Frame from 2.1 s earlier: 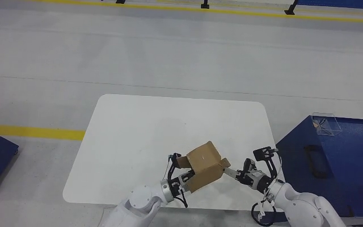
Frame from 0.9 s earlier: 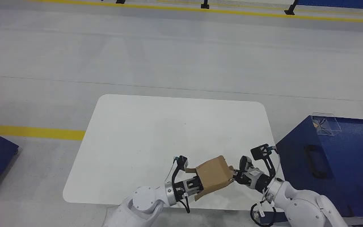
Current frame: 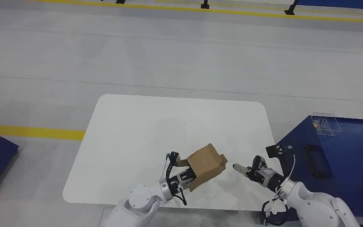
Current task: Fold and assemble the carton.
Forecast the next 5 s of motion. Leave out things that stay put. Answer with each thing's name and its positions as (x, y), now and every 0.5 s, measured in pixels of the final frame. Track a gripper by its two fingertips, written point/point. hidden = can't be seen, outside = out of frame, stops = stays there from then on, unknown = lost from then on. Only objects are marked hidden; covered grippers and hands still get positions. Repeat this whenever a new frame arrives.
brown cardboard carton: (205, 166) (206, 168) (208, 169) (212, 173) (213, 174) (212, 172) (211, 171) (208, 169) (209, 170) stops
robot's left gripper: (210, 168)/(210, 167) (213, 170)/(213, 170) (213, 172)/(213, 172) (215, 173)/(215, 173) (217, 176)/(217, 176) (217, 174)/(217, 174) (216, 173)/(216, 173) (214, 171)/(214, 171) (215, 172)/(215, 172) (217, 174)/(217, 173) (219, 175)/(219, 175)
robot's right gripper: (233, 166)/(254, 161) (218, 170)/(240, 163) (216, 170)/(237, 163) (227, 155)/(252, 151) (218, 156)/(245, 148) (213, 165)/(239, 154) (213, 163)/(239, 153) (234, 150)/(260, 148) (224, 169)/(244, 167) (224, 167)/(241, 164) (222, 165)/(239, 160)

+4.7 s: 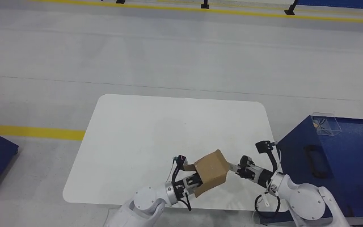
robot's right gripper: (224, 165)/(241, 161) (221, 166)/(238, 161) (220, 165)/(238, 161) (235, 157)/(255, 161) (225, 167)/(240, 170) (224, 167)/(237, 169) (222, 168)/(236, 170) (220, 169)/(234, 170) (222, 170)/(237, 172) (223, 163)/(236, 167) (275, 135)/(290, 146)

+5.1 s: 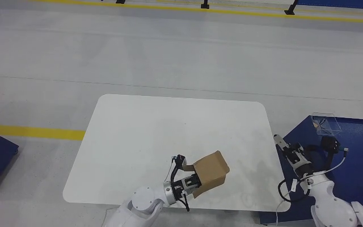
brown cardboard carton: (210, 173) (212, 169) (207, 172) (204, 177) (199, 180) (199, 188) (195, 181) (194, 178) stops
robot's left gripper: (216, 175)/(216, 175) (218, 171)/(218, 171) (215, 181)/(214, 180) (215, 185)/(215, 185) (211, 187)/(210, 187) (212, 189)/(212, 189) (210, 183)/(209, 183) (216, 177)/(200, 176) (231, 173)/(195, 159) (228, 178)/(197, 157) (228, 178)/(197, 157)

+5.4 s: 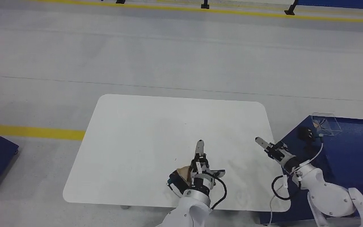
robot's left gripper: (219, 167)/(199, 140) (216, 180)/(209, 149) (195, 218)/(207, 183) outside/(198, 193) (185, 216)/(196, 182) (186, 209)/(196, 177) (188, 207)/(199, 175) (193, 201)/(199, 169) (196, 194)/(202, 161) (198, 185)/(204, 154) (194, 181)/(199, 152)
robot's right gripper: (256, 138)/(275, 147) (236, 144)/(254, 150) (214, 152)/(239, 150) (199, 155)/(225, 150) (198, 161)/(224, 153) (197, 168)/(222, 158) (199, 165)/(224, 157) (209, 155)/(236, 151) (218, 165)/(245, 161) (205, 167)/(231, 162) (204, 155)/(230, 149)

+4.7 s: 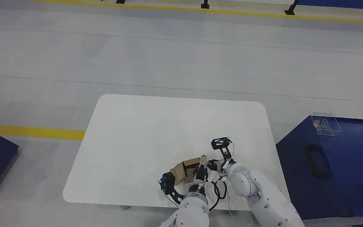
robot's left gripper: (198, 185)/(204, 154) (180, 172)/(179, 144) (178, 170)/(182, 146) (178, 174)/(181, 155) (179, 174)/(183, 156) (185, 183)/(188, 164) (185, 188)/(179, 168) (180, 185)/(172, 166) (166, 175)/(160, 164) (171, 170)/(164, 164) (183, 169)/(178, 163)
robot's right gripper: (200, 162)/(226, 157) (204, 154)/(230, 148) (204, 150)/(232, 140) (191, 163)/(216, 146) (192, 163)/(217, 147) (191, 164)/(216, 148) (191, 164)/(216, 148) (190, 167)/(215, 150) (189, 168)/(214, 150) (190, 168)/(215, 150) (214, 158)/(241, 148)

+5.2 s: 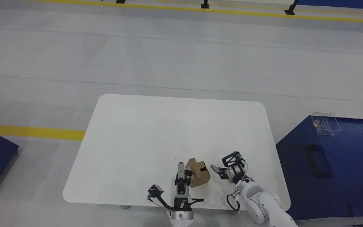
robot's left gripper: (185, 168)/(180, 163) (190, 169)/(188, 160) (187, 165)/(183, 160) (191, 167)/(190, 157) (192, 170)/(195, 156) (193, 170)/(195, 157) (192, 168)/(198, 156) (188, 164)/(199, 151) (175, 177)/(195, 161) (186, 180)/(201, 166) (190, 176)/(199, 166)
robot's right gripper: (210, 167)/(236, 154) (205, 164)/(231, 152) (210, 160)/(235, 152) (208, 162)/(234, 153) (207, 163)/(233, 155) (201, 167)/(228, 154) (200, 167)/(226, 154) (199, 167)/(225, 153) (199, 166)/(225, 153) (206, 159)/(233, 149) (209, 157)/(236, 148)

